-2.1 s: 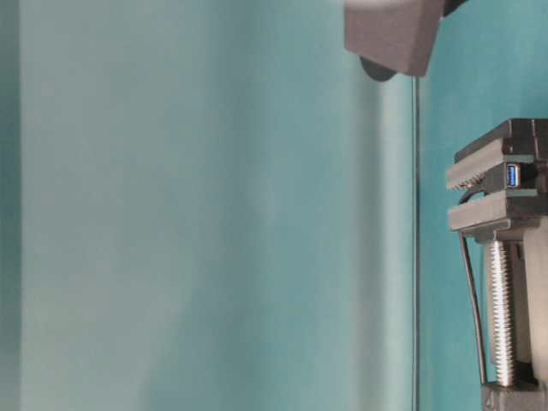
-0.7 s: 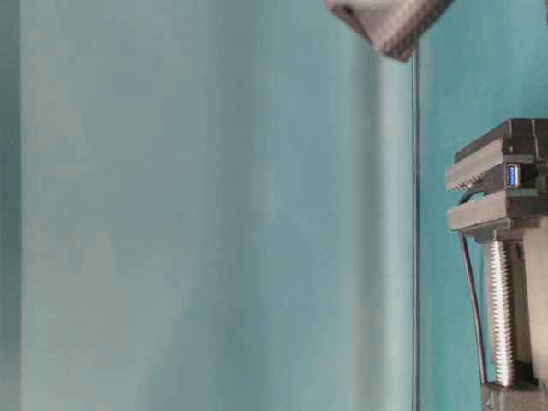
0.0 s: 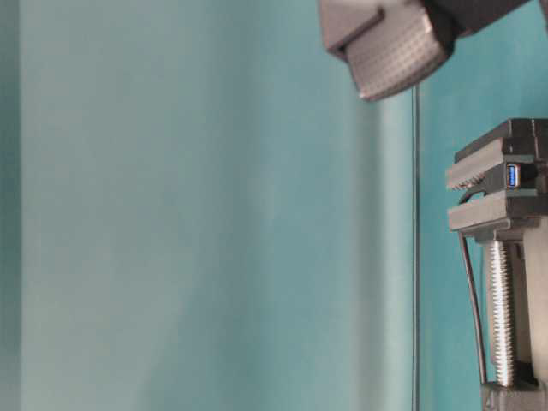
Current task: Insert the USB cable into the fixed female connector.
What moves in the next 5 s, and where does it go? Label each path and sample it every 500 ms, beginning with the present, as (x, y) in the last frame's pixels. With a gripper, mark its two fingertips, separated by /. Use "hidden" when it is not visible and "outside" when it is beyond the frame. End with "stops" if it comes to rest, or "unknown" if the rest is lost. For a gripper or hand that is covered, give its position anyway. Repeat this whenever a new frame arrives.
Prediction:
right gripper: outside outside (535, 185)/(535, 170) (524, 185)/(524, 170) (523, 184)/(523, 169) (522, 184)/(522, 169) (519, 183)/(519, 168) stops

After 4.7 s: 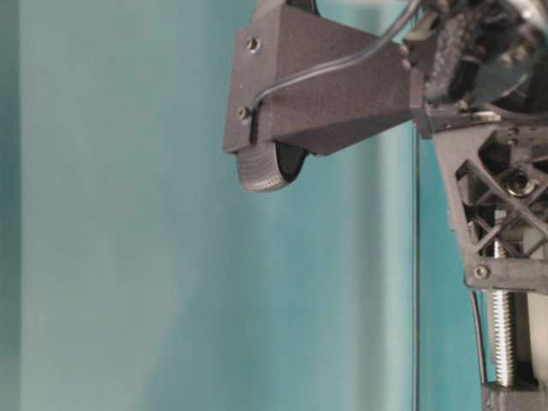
right gripper: (515, 183)/(515, 164) (519, 182)/(519, 164) (521, 182)/(521, 164) (521, 182)/(521, 164) (519, 182)/(519, 164) (518, 182)/(518, 164) (517, 195)/(516, 154) (510, 203)/(507, 139) (505, 170)/(496, 101) (478, 89)/(463, 36) outside

